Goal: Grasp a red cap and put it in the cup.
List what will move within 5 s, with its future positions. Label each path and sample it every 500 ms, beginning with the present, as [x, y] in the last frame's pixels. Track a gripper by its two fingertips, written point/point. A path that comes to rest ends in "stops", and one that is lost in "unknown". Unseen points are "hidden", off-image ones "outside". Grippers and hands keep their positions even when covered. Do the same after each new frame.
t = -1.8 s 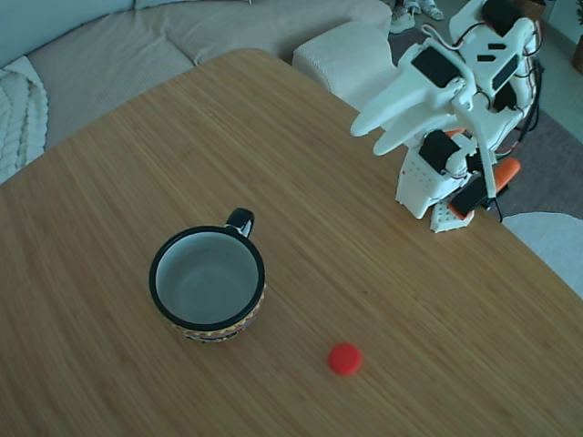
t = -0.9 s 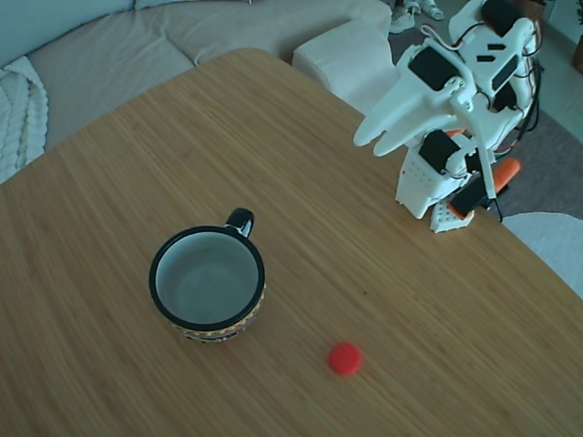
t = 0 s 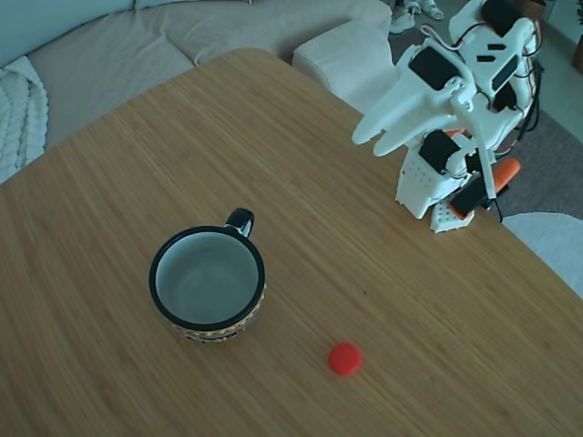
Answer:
gripper: [364, 151]/[376, 163] [367, 124]/[379, 147] [317, 136]/[343, 153] [245, 215]/[288, 209] [298, 304]/[327, 275] [264, 344]/[296, 308] [249, 343]/[285, 305] [292, 375]/[318, 328] [325, 346]/[348, 298] [338, 333]/[357, 285] [323, 331]/[345, 285]

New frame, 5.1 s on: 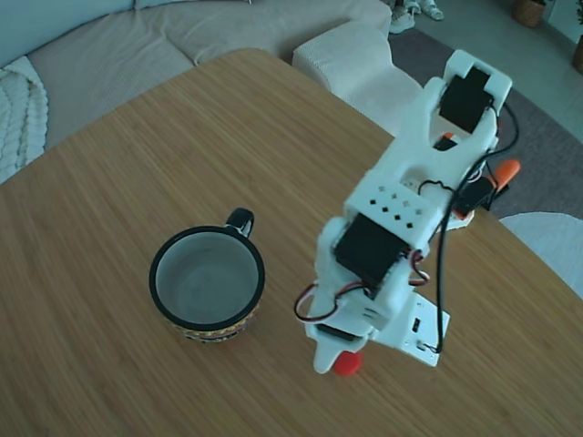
red cap: [344, 359] [344, 359] [344, 359] [344, 359] [344, 359] [346, 359] [328, 334] [307, 307] [253, 233] [225, 265] [208, 287]
gripper: [332, 338]/[351, 290] [352, 356]/[364, 306] [350, 357]/[363, 308] [347, 361]/[359, 312] [347, 361]/[360, 312] [345, 363]/[351, 338] [333, 354]/[341, 333] [303, 323]/[316, 302] [240, 243]/[261, 232] [213, 272]/[235, 259] [191, 293]/[213, 280]

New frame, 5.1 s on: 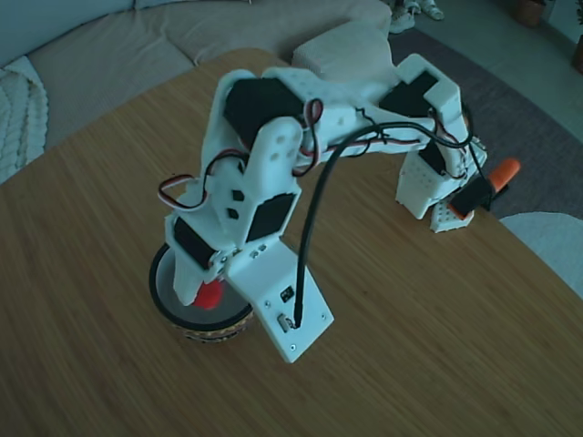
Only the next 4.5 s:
red cap: [204, 291] [213, 301] [212, 293] [212, 302] stops
gripper: [194, 299]/[215, 284] [204, 311]/[224, 296] [202, 307]/[237, 283] [198, 304]/[230, 283] [208, 233]/[243, 221] [318, 207]/[336, 196] [390, 198]/[394, 188] [418, 120]/[414, 132] [431, 95]/[427, 109] [423, 88]/[421, 102]

